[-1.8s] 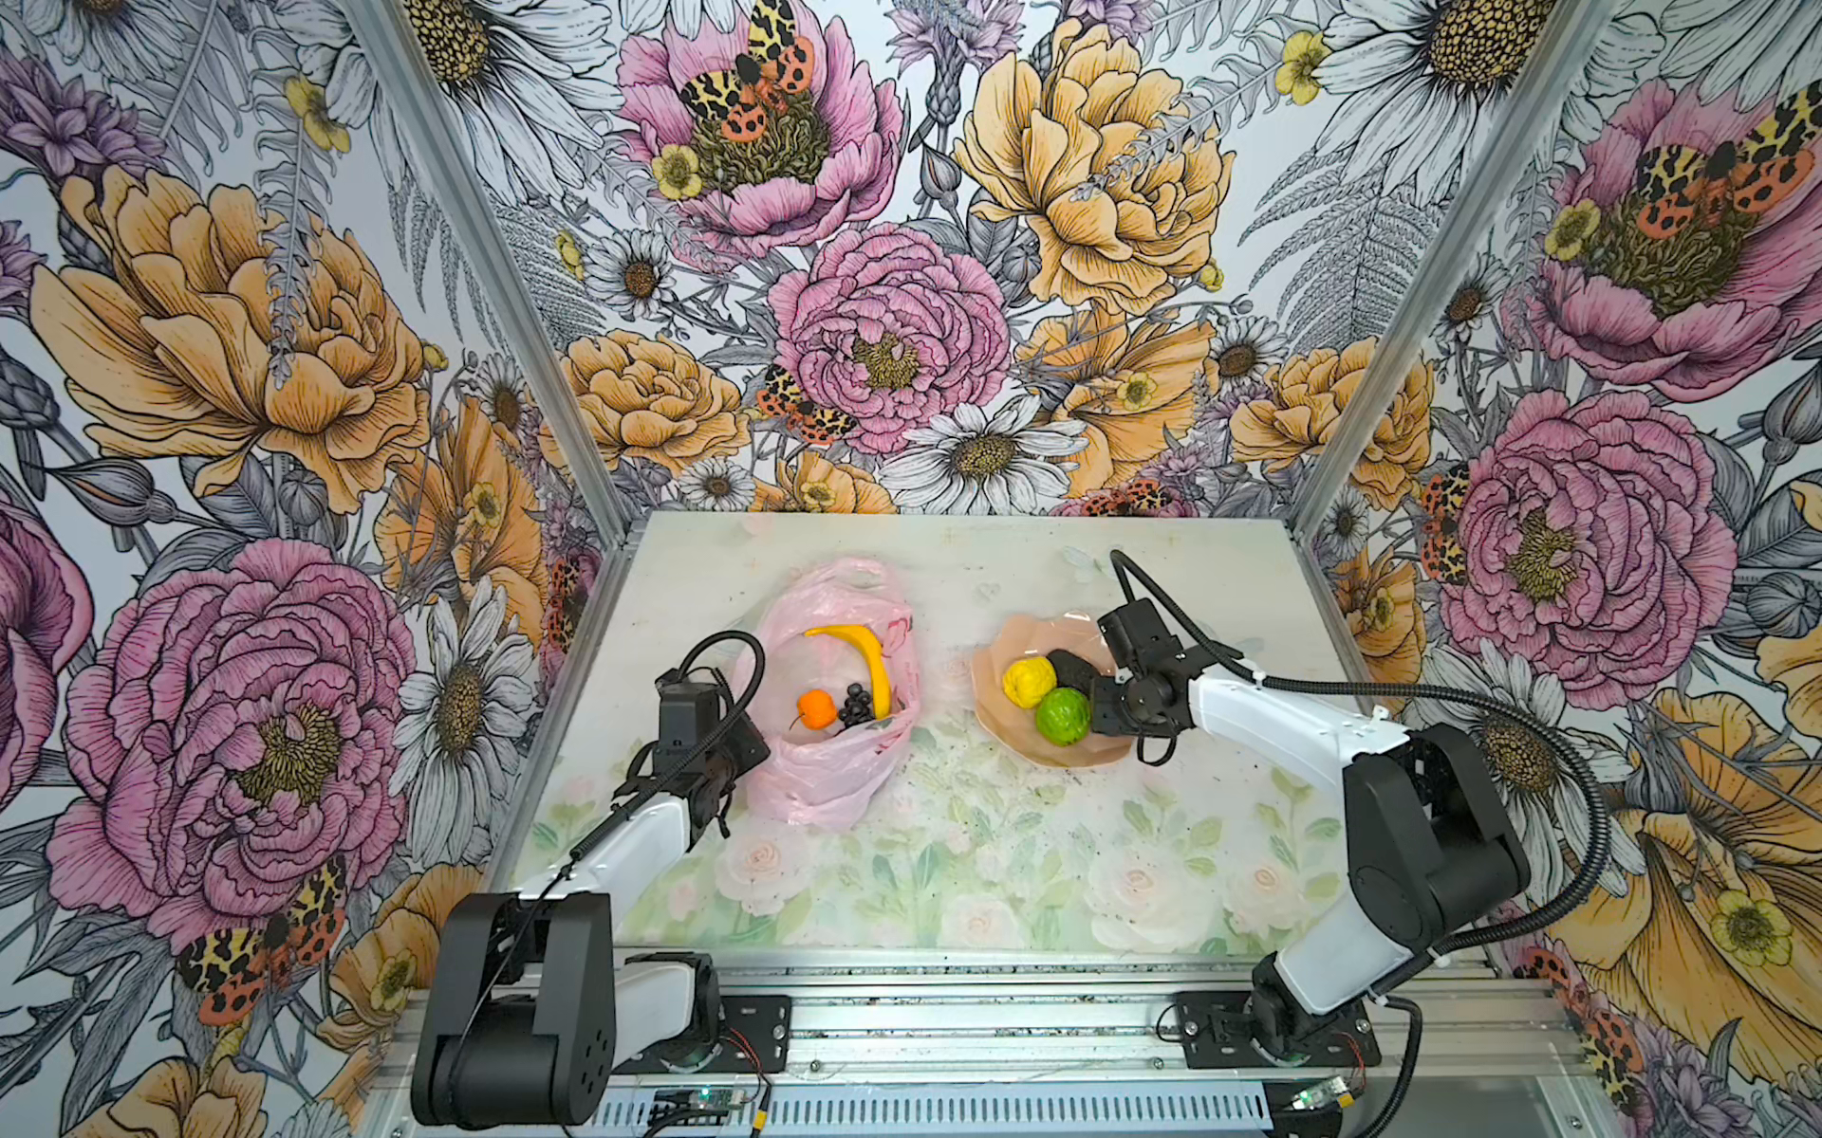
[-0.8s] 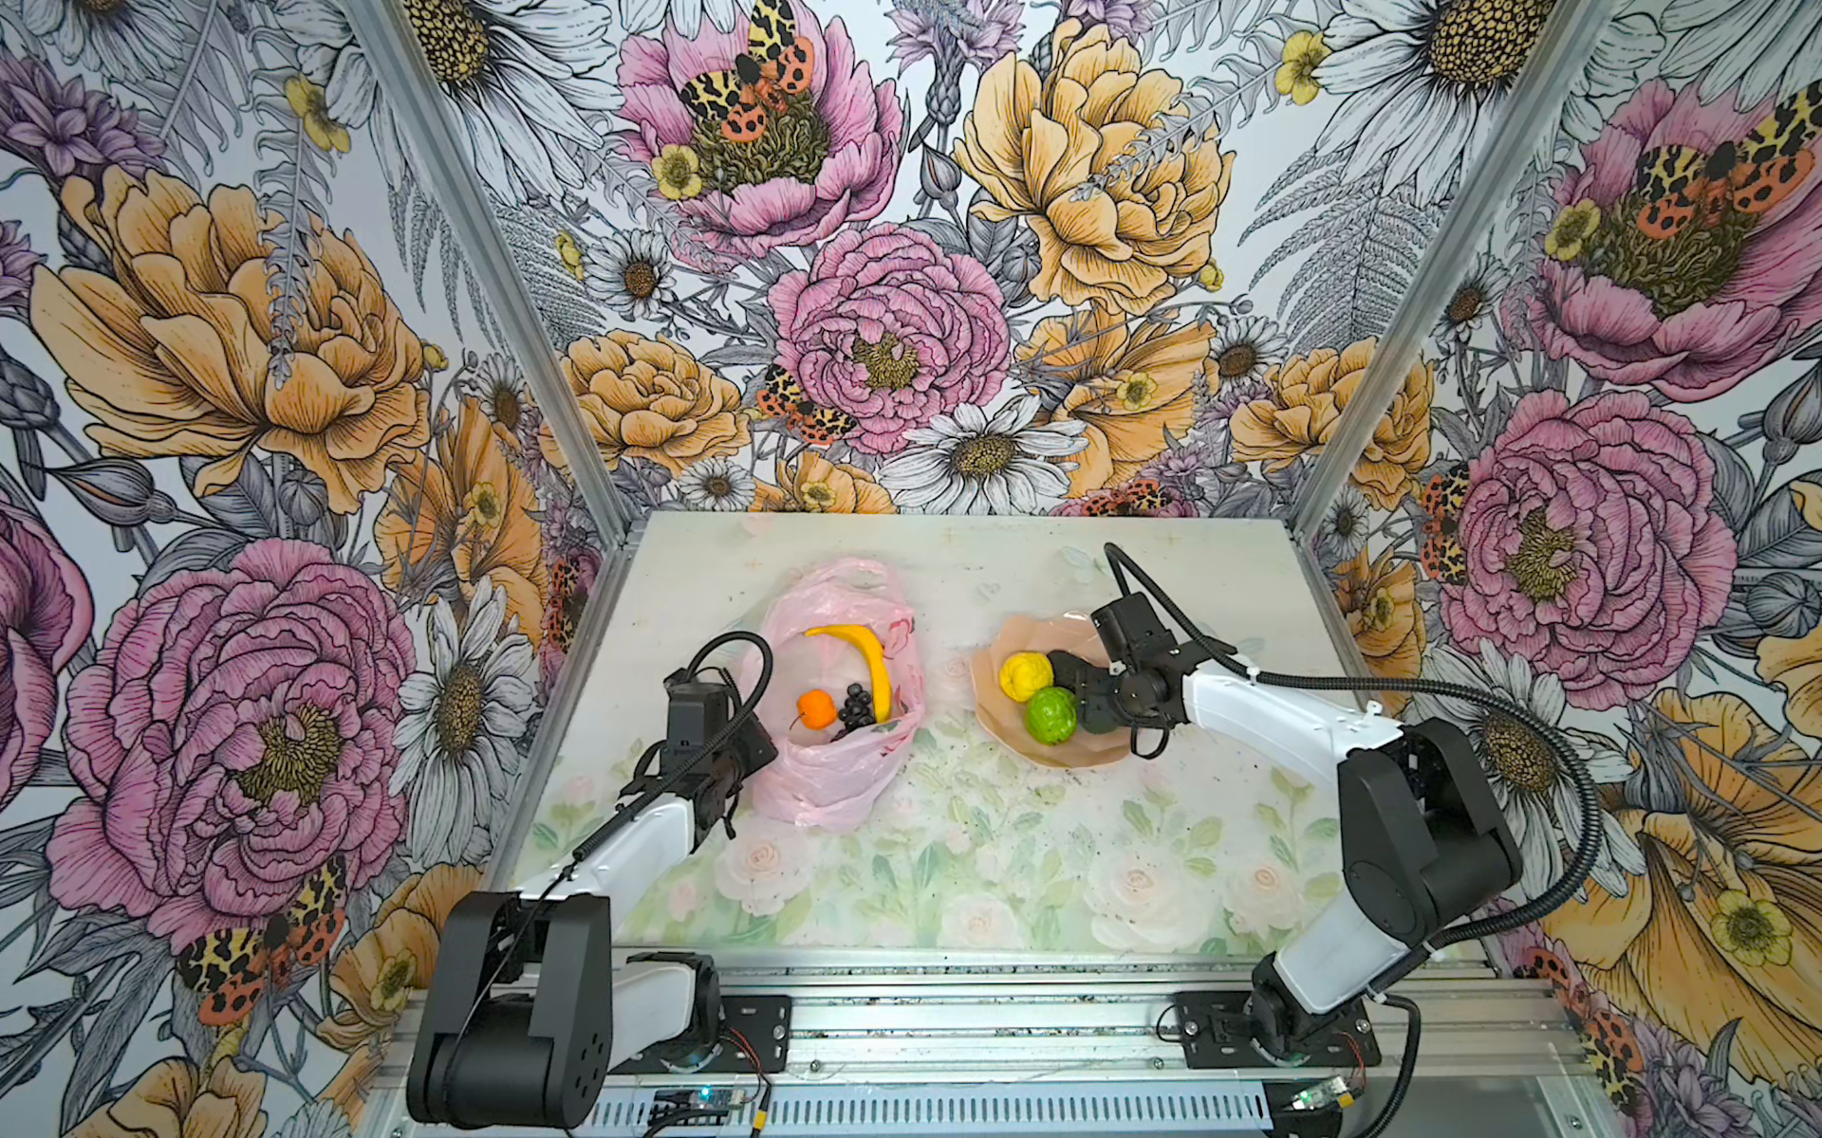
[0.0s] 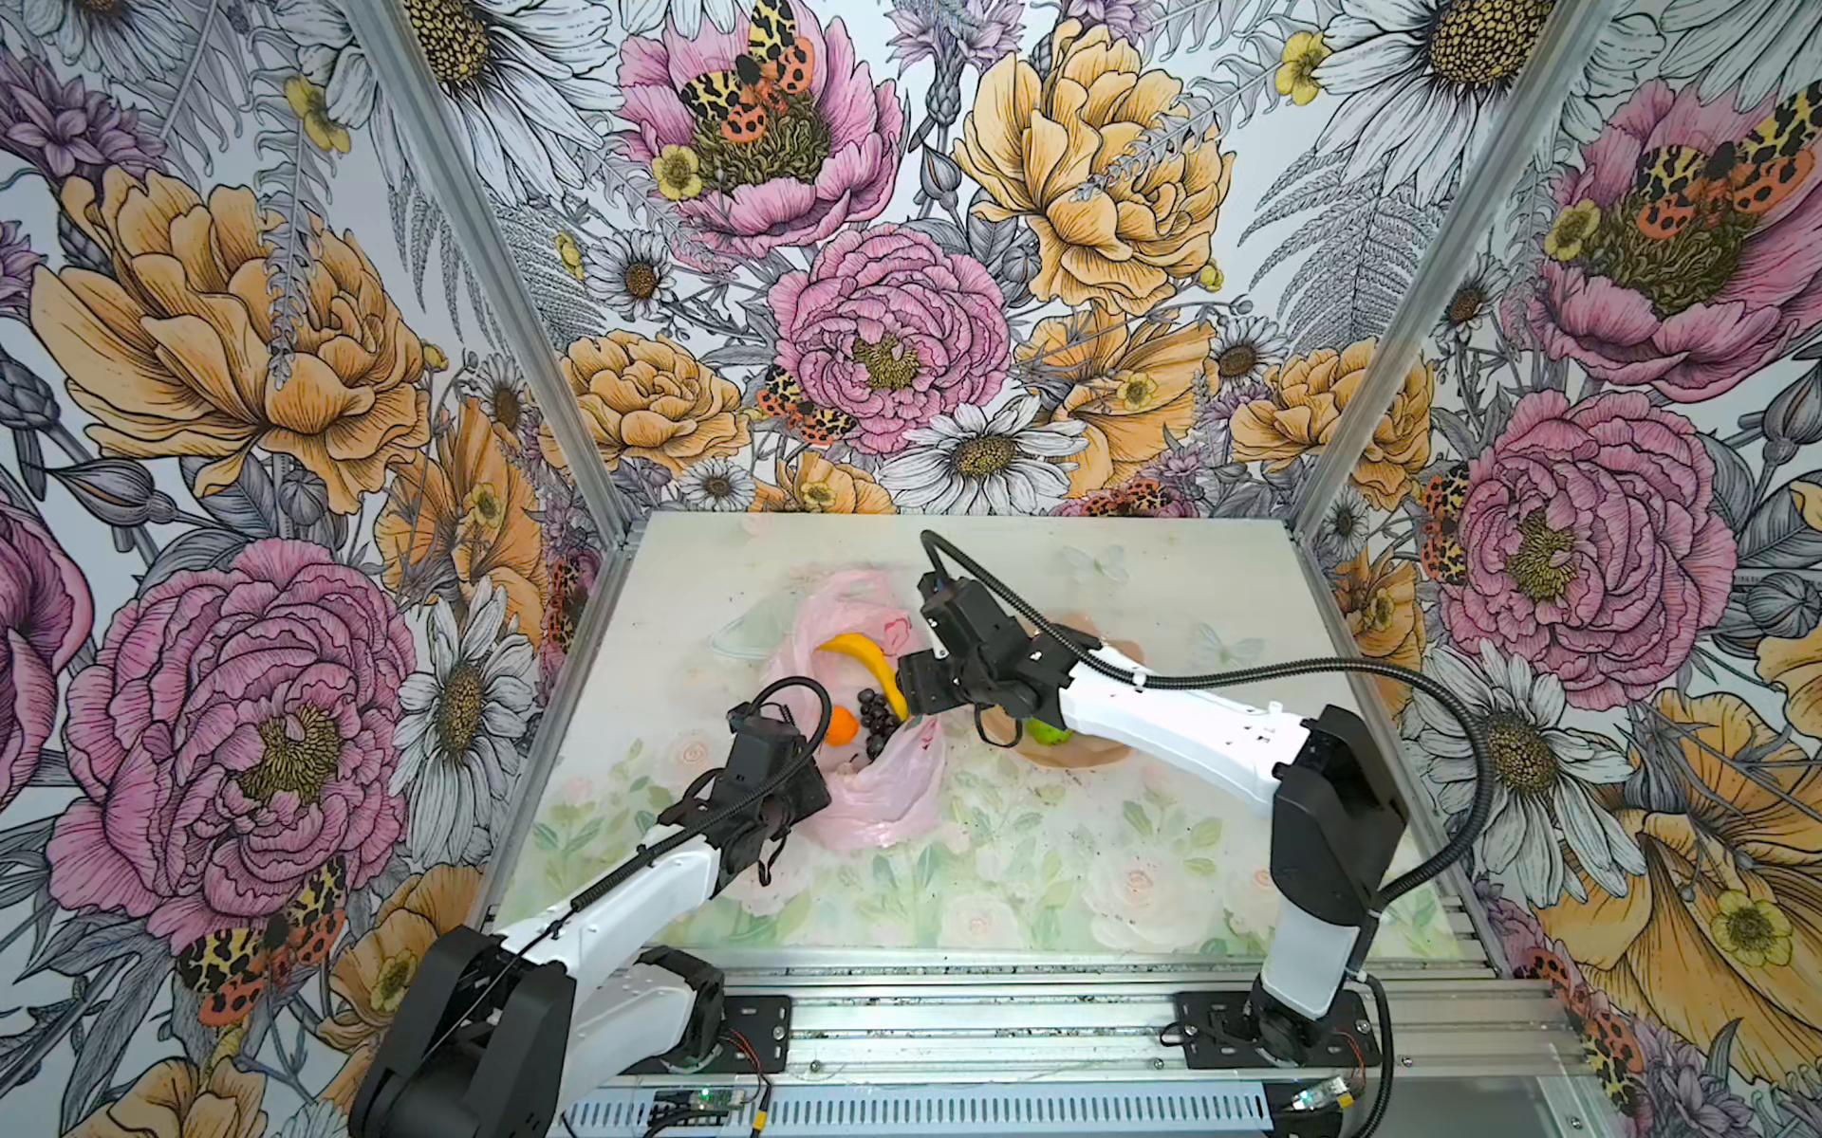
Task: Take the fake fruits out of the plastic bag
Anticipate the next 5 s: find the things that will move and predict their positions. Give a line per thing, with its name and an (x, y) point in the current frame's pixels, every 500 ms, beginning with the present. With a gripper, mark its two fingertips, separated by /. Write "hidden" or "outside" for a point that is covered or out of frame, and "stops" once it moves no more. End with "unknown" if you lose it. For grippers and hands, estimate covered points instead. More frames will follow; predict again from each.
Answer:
cream pear: hidden (854, 777) (846, 782) (841, 788) (840, 794) (843, 794) (843, 797) (843, 799) (843, 795) (844, 765) (848, 717)
small orange: (837, 725) (837, 728) (851, 725) (855, 721) (854, 720) (854, 720) (857, 717) hidden hidden hidden (871, 708)
yellow banana: (874, 666) (874, 669) (897, 671) (899, 673) (900, 674) (900, 674) (903, 674) stops
robot's left gripper: (810, 781)/(812, 780) (791, 787)/(792, 786) (767, 782)/(790, 763) (780, 822)/(820, 785) (791, 829)/(808, 815) (796, 819)/(809, 808) (797, 819)/(810, 809) (806, 822)/(818, 813) (801, 820)/(813, 811) (777, 792)/(788, 783) (764, 766)/(771, 761)
robot's right gripper: (900, 679)/(948, 667) (871, 783)/(909, 763) (862, 820)/(902, 793) (855, 823)/(902, 789) (855, 790)/(906, 763) (818, 767)/(871, 756) (816, 774)/(867, 774) (805, 783)/(859, 786) (812, 784)/(856, 786) (809, 755)/(852, 749) (831, 719)/(873, 706)

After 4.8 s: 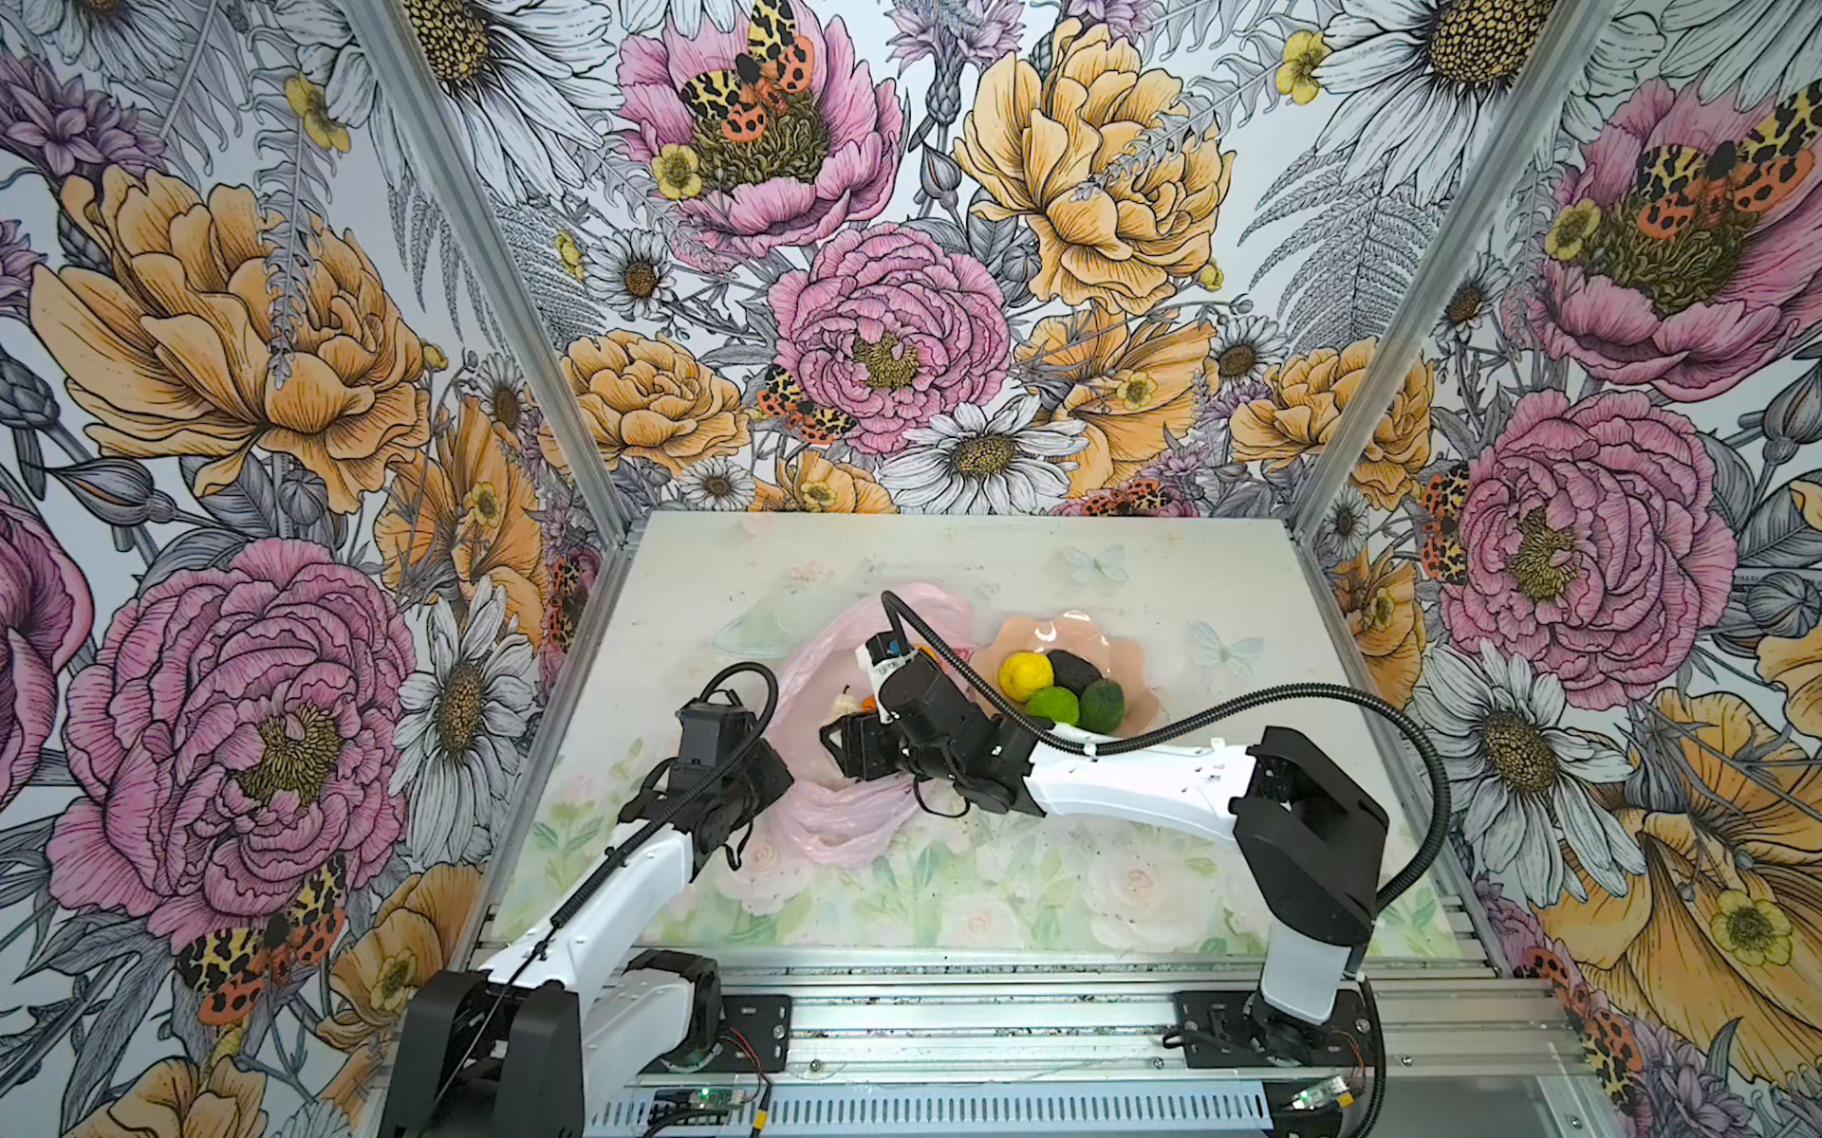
cream pear: (848, 717) hidden hidden hidden hidden hidden (1090, 737) stops
robot's right gripper: (825, 733)/(866, 723) (896, 693)/(942, 674) (1036, 716)/(1084, 704) (1051, 723)/(1099, 715) (1056, 722)/(1105, 717) (1053, 724)/(1111, 720) (1063, 692)/(1140, 691) (1080, 724)/(1144, 728) (1074, 738)/(1135, 742) (1070, 722)/(1125, 726) (1067, 708)/(1129, 714)

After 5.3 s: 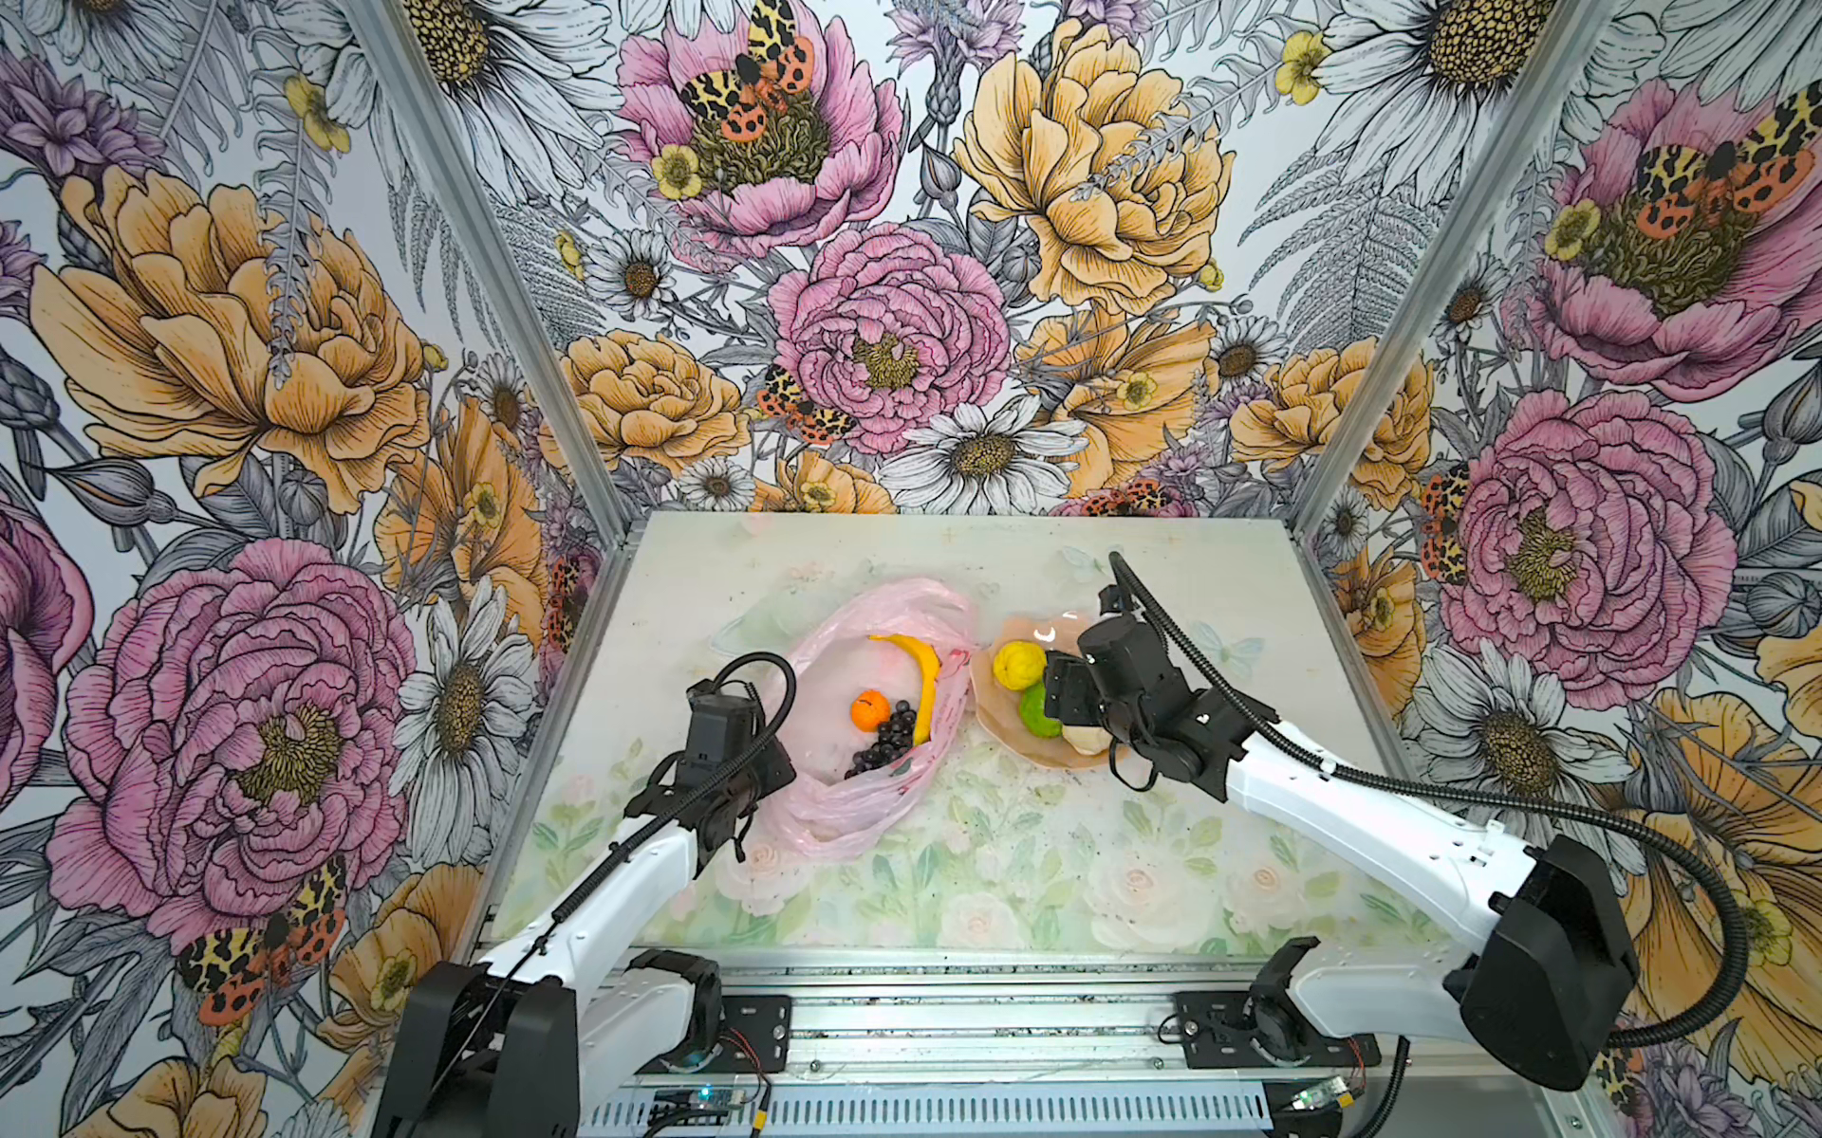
small orange: (871, 708) (871, 708) (871, 708) hidden hidden hidden hidden hidden (971, 640) (1053, 654) (1070, 666)
robot's right gripper: (1046, 673)/(1107, 676) (887, 674)/(935, 663) (844, 693)/(878, 681) (849, 696)/(866, 688) (854, 694)/(865, 689) (851, 700)/(868, 691) (862, 692)/(866, 690) (874, 667)/(878, 666) (977, 622)/(981, 622) (1057, 636)/(1060, 636) (1075, 652)/(1078, 652)

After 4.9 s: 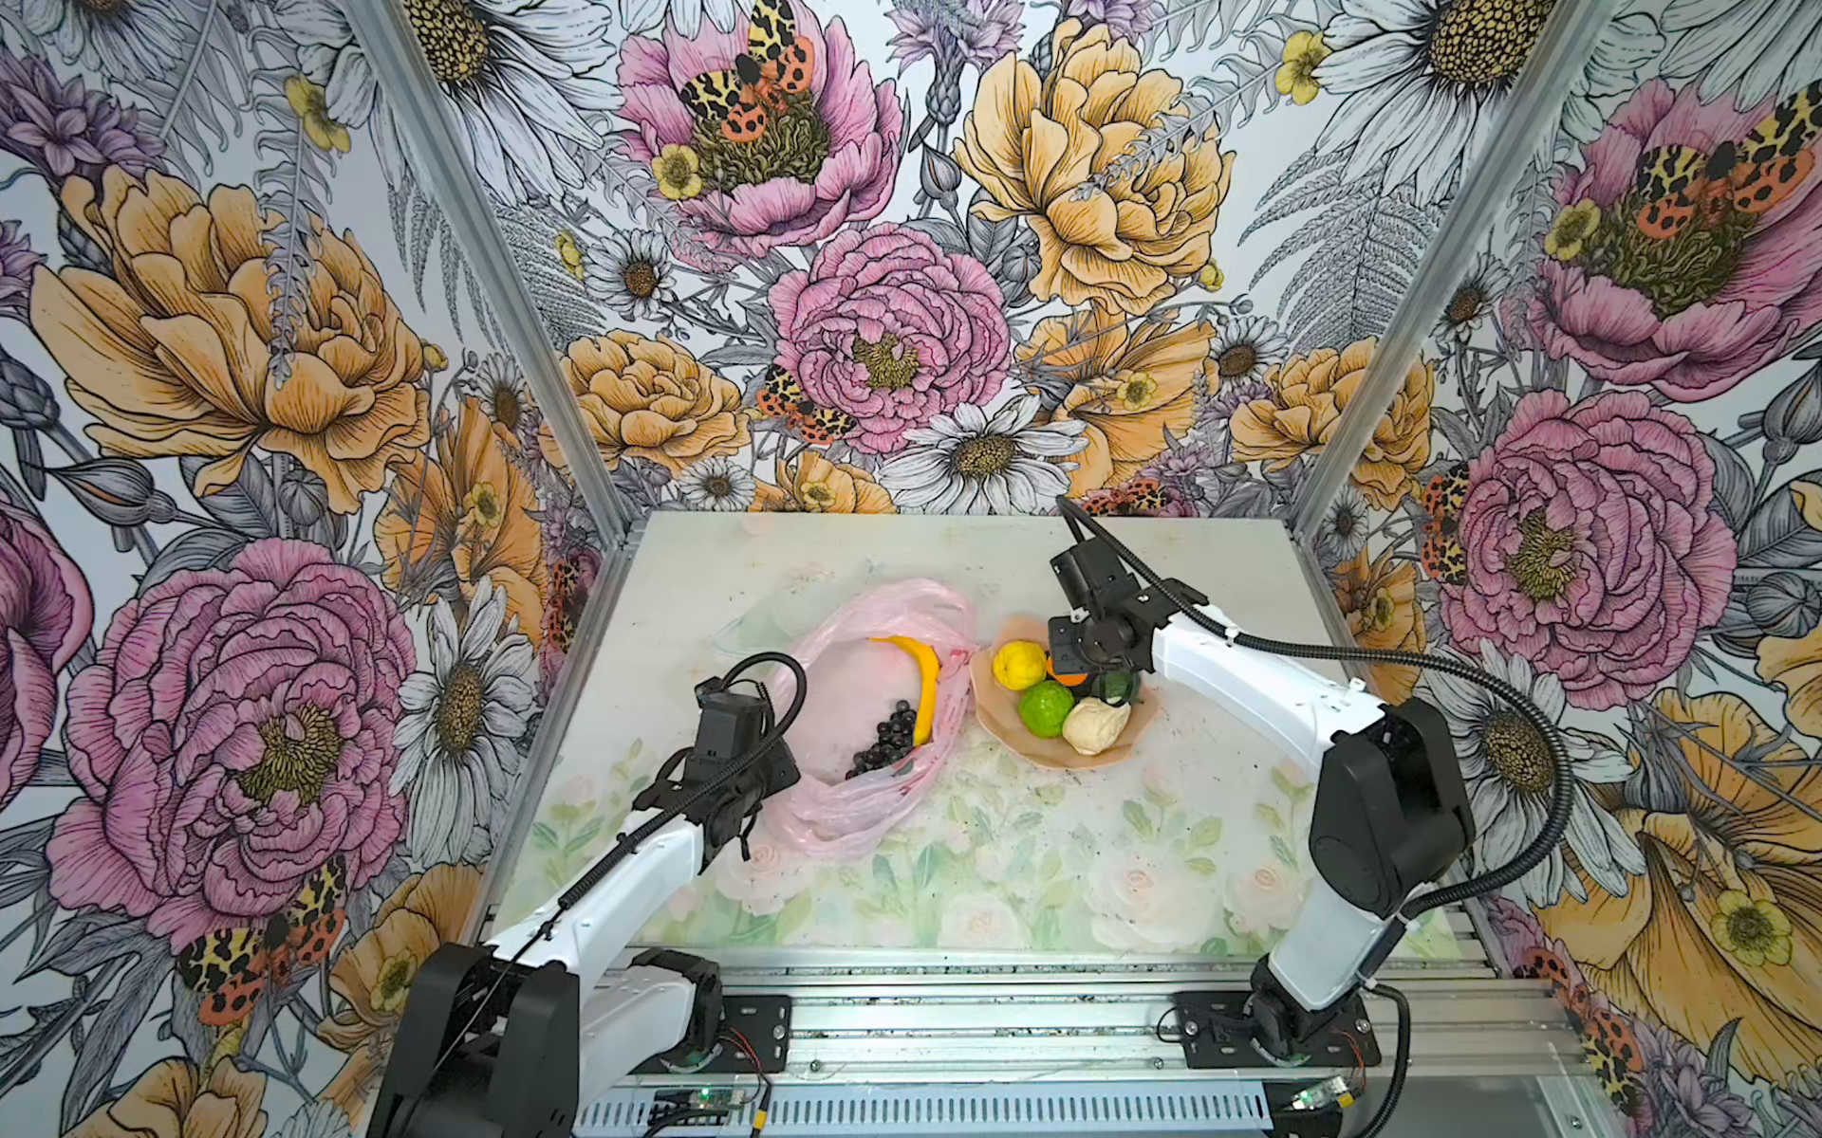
robot's left gripper: (766, 759)/(780, 752) (766, 759)/(780, 753) (767, 759)/(780, 752) (768, 757)/(782, 751) (773, 756)/(780, 753) (776, 746)/(778, 745) (768, 746)/(770, 746) (802, 761)/(804, 760) stops
robot's right gripper: (1075, 650)/(1078, 650) (1074, 655)/(1078, 654) (1061, 655)/(1077, 652) (1053, 656)/(1083, 649) (1008, 653)/(1048, 635) (885, 689)/(919, 662) (874, 698)/(911, 683) (904, 681)/(939, 673) stops

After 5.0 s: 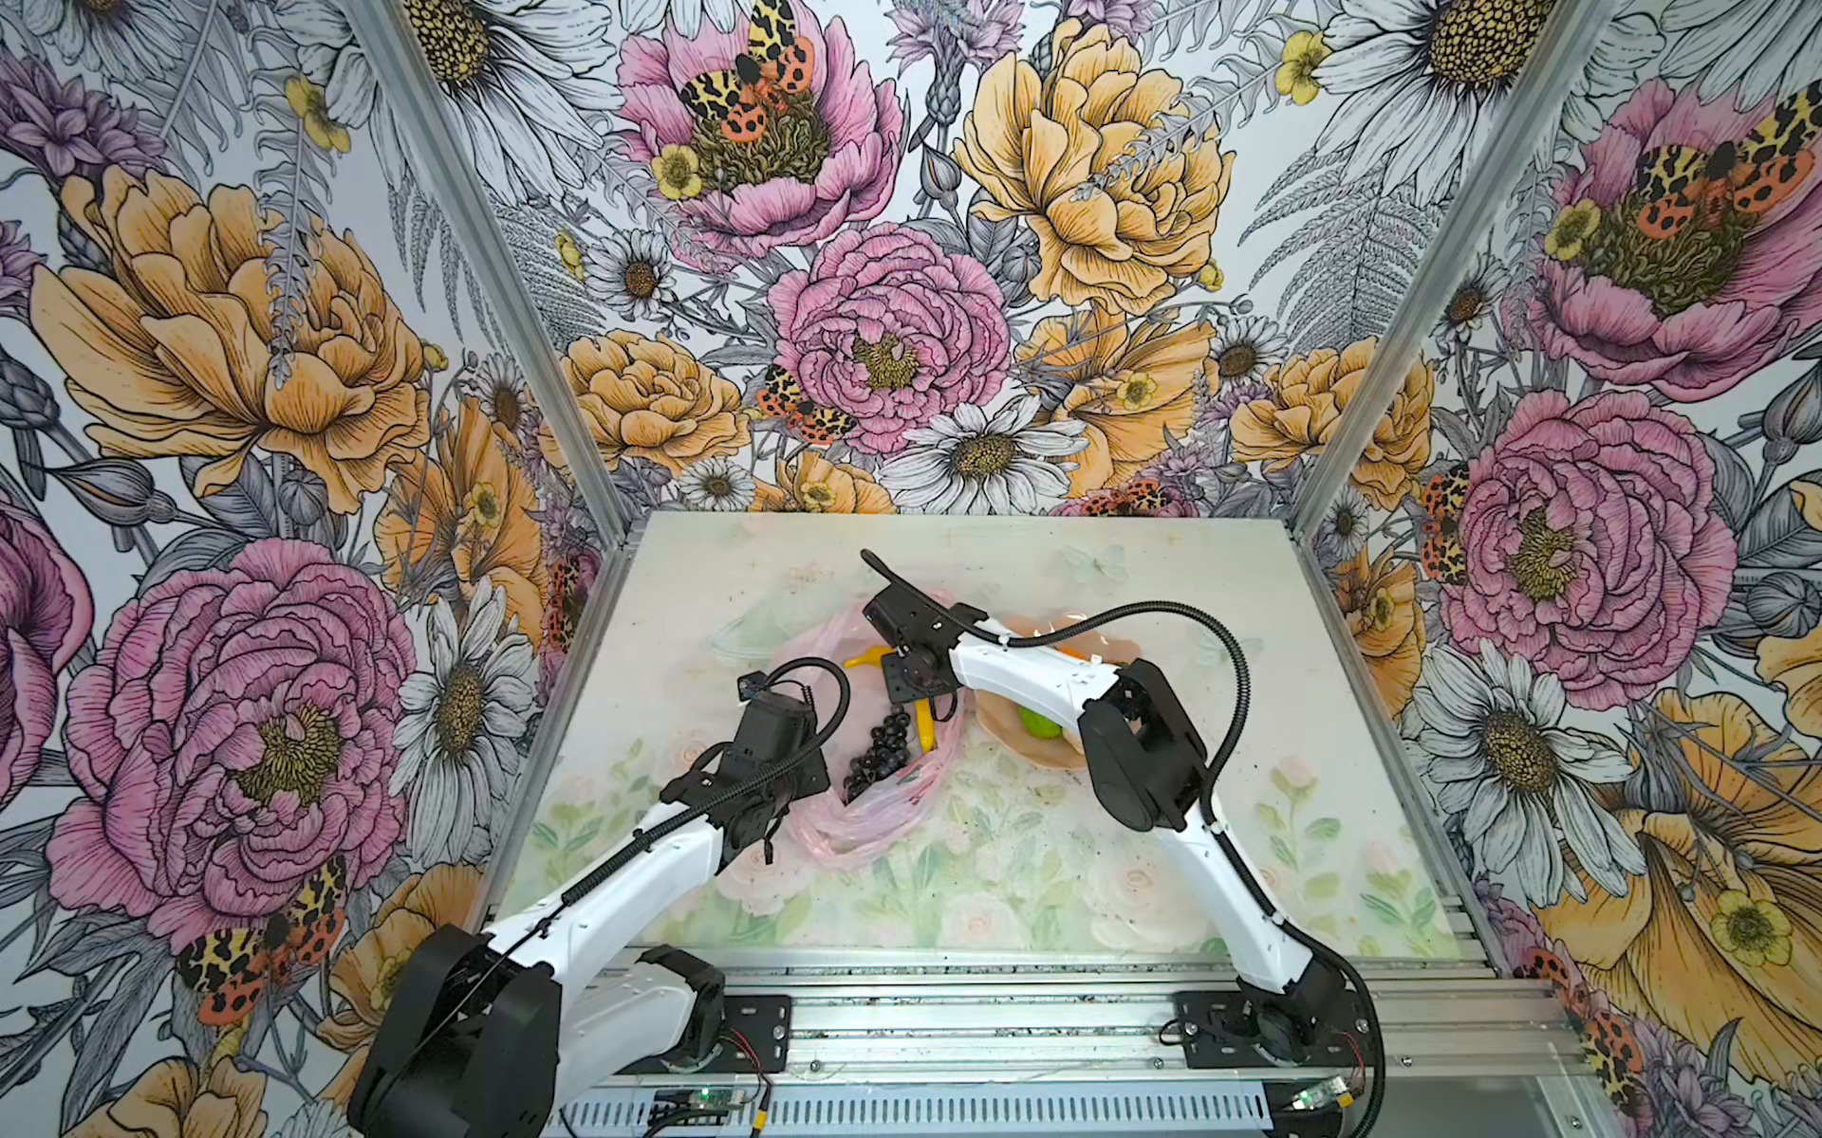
yellow banana: (902, 683) (900, 680) (897, 673) (954, 651) (1025, 626) (1095, 602) (1110, 618) (1101, 628) (1104, 621) (1100, 627) (1093, 634)
robot's left gripper: (801, 756)/(803, 756) (799, 755)/(800, 755) (788, 750)/(789, 750) stops
robot's right gripper: (902, 684)/(927, 678) (903, 682)/(921, 678) (899, 669)/(918, 664) (889, 689)/(908, 681) (955, 669)/(975, 658) (1095, 601)/(1116, 594) (1111, 620)/(1129, 613) (1092, 635)/(1108, 625) (1097, 619)/(1111, 608) (1092, 629)/(1105, 617) (1085, 639)/(1098, 628)

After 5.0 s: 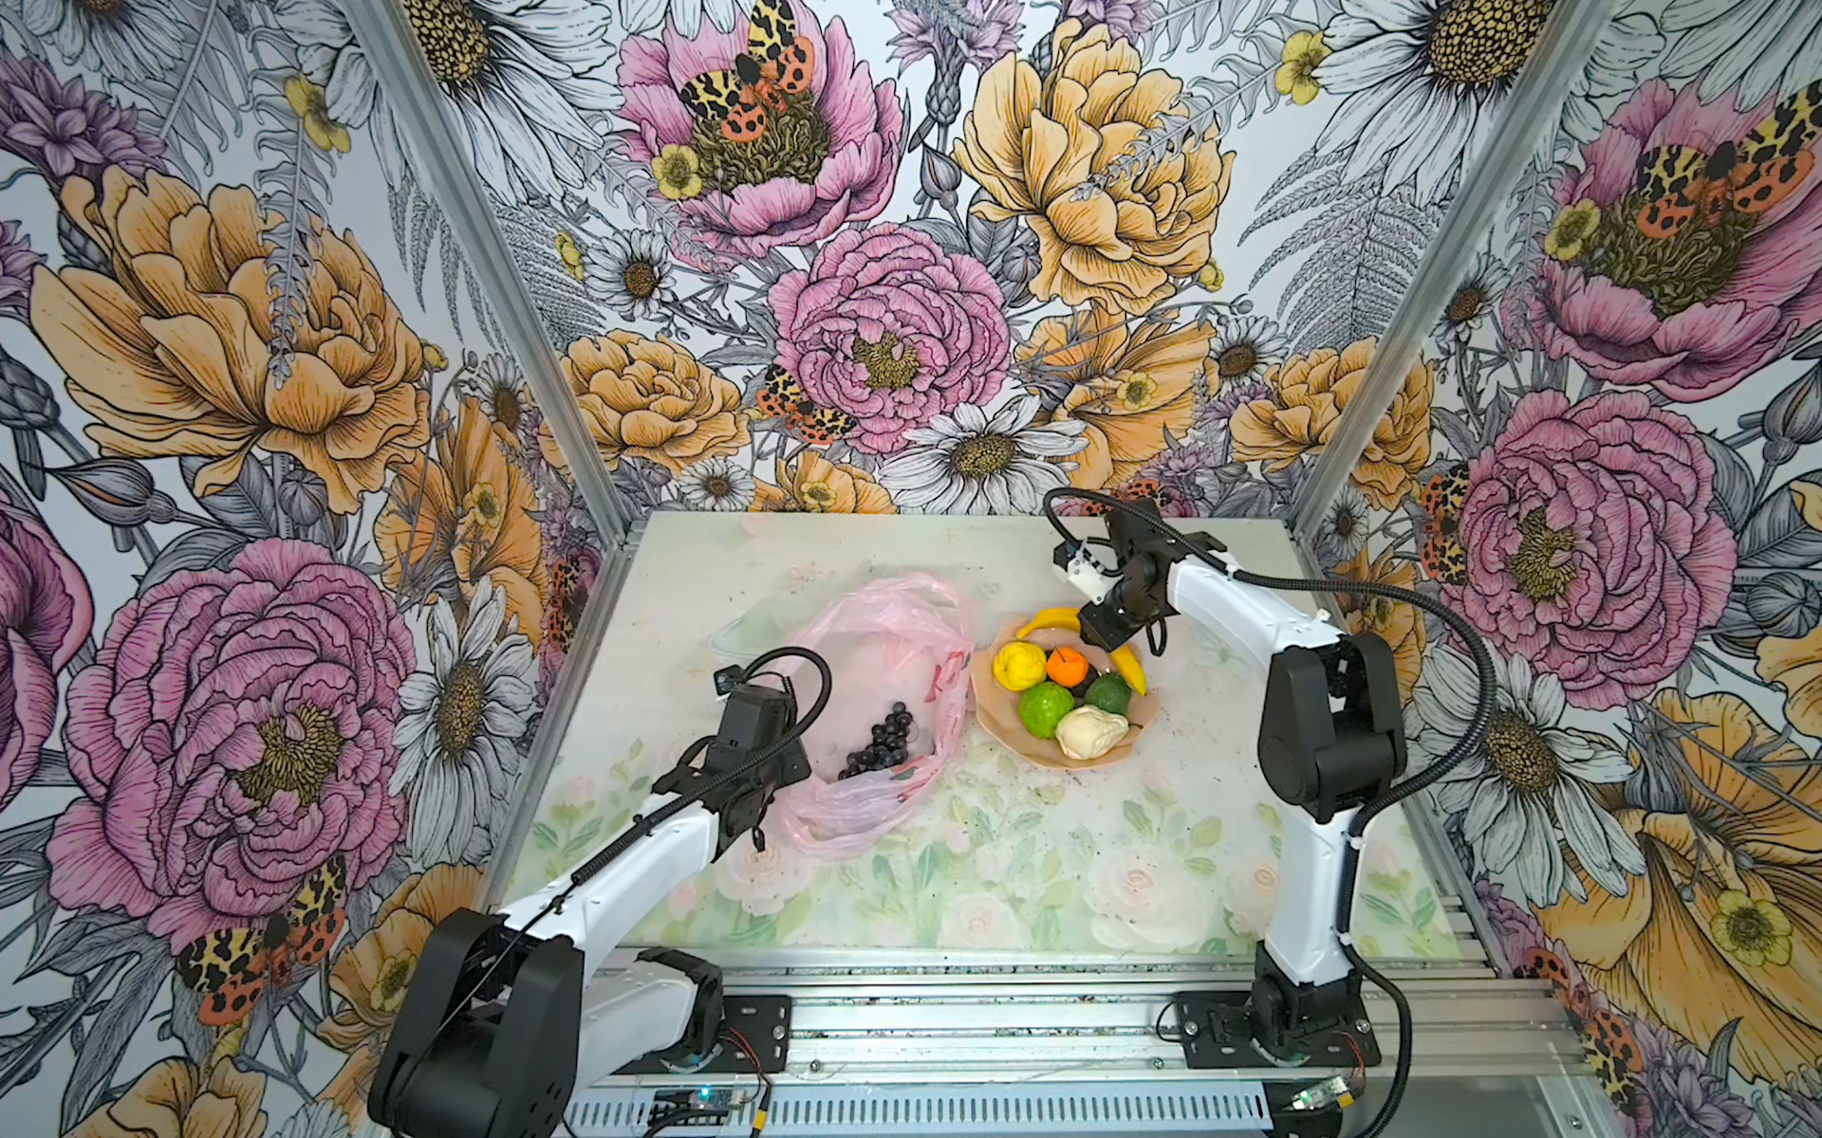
robot's left gripper: (777, 746)/(778, 746) (776, 746)/(778, 746) (777, 746)/(778, 746) (777, 746)/(778, 746) (777, 746)/(778, 746) (777, 746)/(778, 746) (778, 747)/(780, 746) (788, 759)/(797, 755) (795, 804)/(843, 774) (818, 830)/(858, 806) (841, 815)/(873, 799)
robot's right gripper: (1085, 639)/(1098, 628) (1082, 642)/(1102, 625) (1083, 631)/(1107, 612) (1099, 632)/(1118, 617) (1105, 631)/(1123, 617) (1106, 636)/(1125, 621) (1107, 634)/(1131, 617) (985, 621)/(1017, 603) (882, 772)/(917, 747) (919, 816)/(955, 797) (925, 813)/(961, 798)

